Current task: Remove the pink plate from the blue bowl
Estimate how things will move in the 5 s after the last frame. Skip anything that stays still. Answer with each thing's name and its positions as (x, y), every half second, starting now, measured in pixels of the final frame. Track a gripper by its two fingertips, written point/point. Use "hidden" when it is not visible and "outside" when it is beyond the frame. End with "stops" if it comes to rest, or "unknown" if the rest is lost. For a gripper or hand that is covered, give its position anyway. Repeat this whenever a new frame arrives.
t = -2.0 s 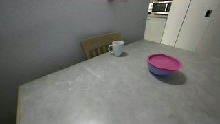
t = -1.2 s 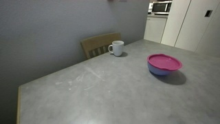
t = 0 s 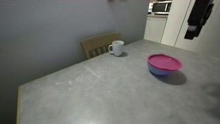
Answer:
gripper: (193, 36)/(189, 38) (184, 44)/(174, 48) (181, 47)/(169, 54) (180, 52)/(168, 60) (179, 52)/(167, 59) (174, 51)/(161, 58) (168, 57)/(155, 63) (161, 59)/(149, 65) (160, 60)/(149, 67) (162, 62)/(152, 69) (161, 63)/(154, 68)

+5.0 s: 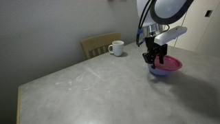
pink plate: (165, 62) (167, 61) (169, 62) (170, 61) (166, 50) (140, 50) (128, 60) (125, 68) (125, 71) (120, 71) (117, 73)
gripper: (161, 63)/(154, 68) (159, 65)/(157, 67) (158, 65)/(157, 66) (161, 62)/(159, 63) (157, 51)/(155, 53) (134, 49)/(133, 51) (121, 61)/(121, 62) (119, 70)/(118, 71) (121, 75)/(120, 76) (116, 75)/(116, 77) (115, 77)/(115, 78)

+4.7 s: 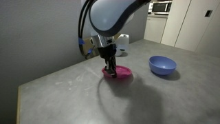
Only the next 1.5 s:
gripper: (115, 76)/(115, 77) (115, 78)/(115, 81) (114, 73)/(113, 81) (118, 65)/(118, 74)

